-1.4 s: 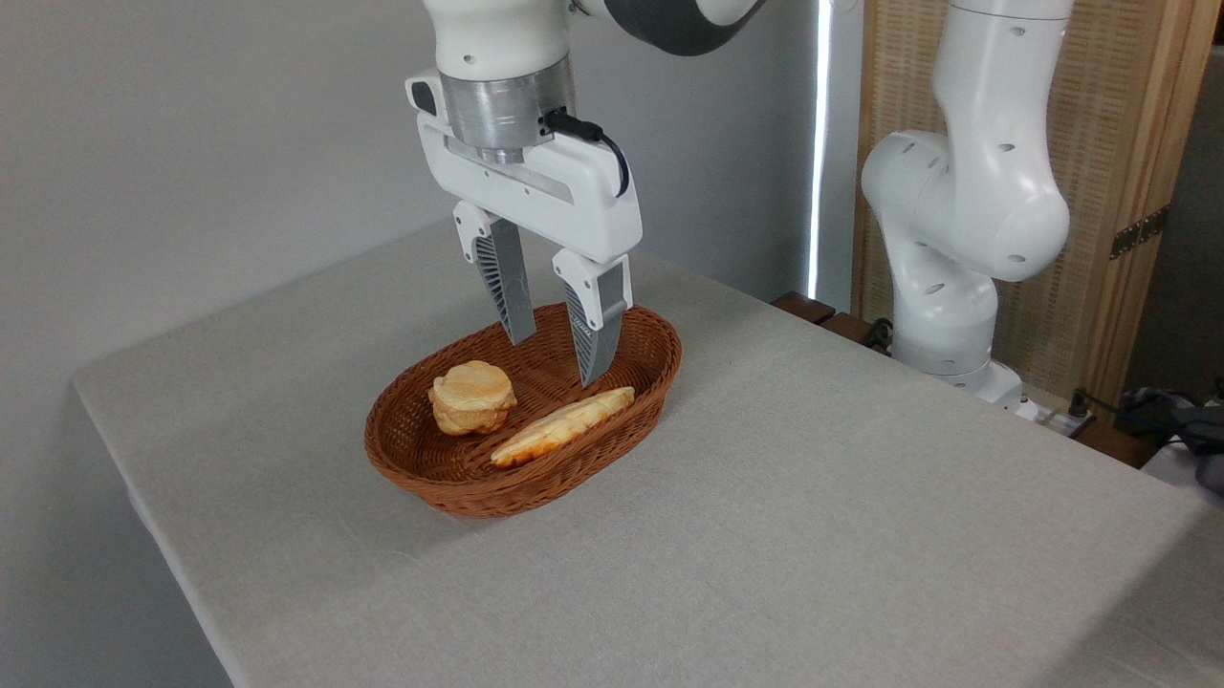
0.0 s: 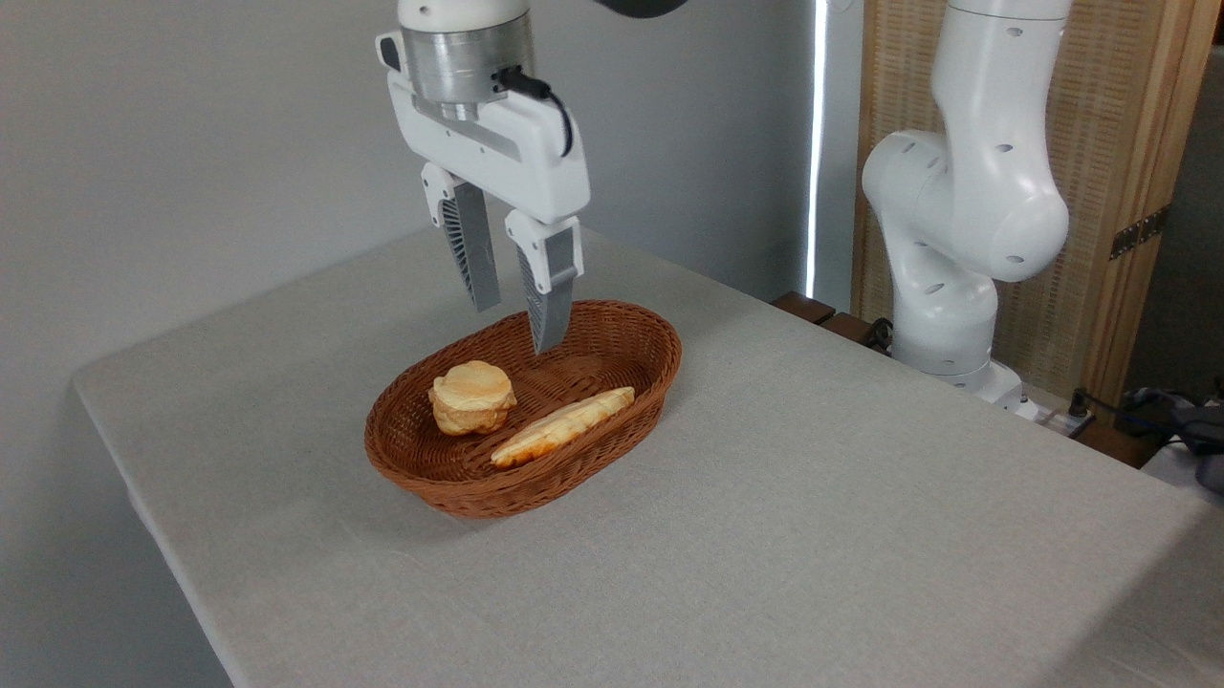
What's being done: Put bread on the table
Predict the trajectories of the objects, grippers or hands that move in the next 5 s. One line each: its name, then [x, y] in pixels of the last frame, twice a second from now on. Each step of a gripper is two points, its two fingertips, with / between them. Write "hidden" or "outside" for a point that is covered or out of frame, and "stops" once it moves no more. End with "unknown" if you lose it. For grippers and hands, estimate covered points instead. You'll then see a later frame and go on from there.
round bread bun: [472, 398] [472, 398] [472, 398] [472, 398] [472, 399] [469, 399] [467, 392] [501, 418] [549, 492] [551, 525] [553, 558]
robot gripper: [482, 312]/[539, 355] [470, 332]/[486, 375] [462, 357]/[462, 399] [464, 376]/[464, 419] [465, 385]/[465, 423] [461, 388]/[461, 414] [454, 381]/[461, 406] [476, 407]/[506, 434] [522, 474]/[560, 505] [519, 476]/[568, 516] [516, 478]/[576, 527]

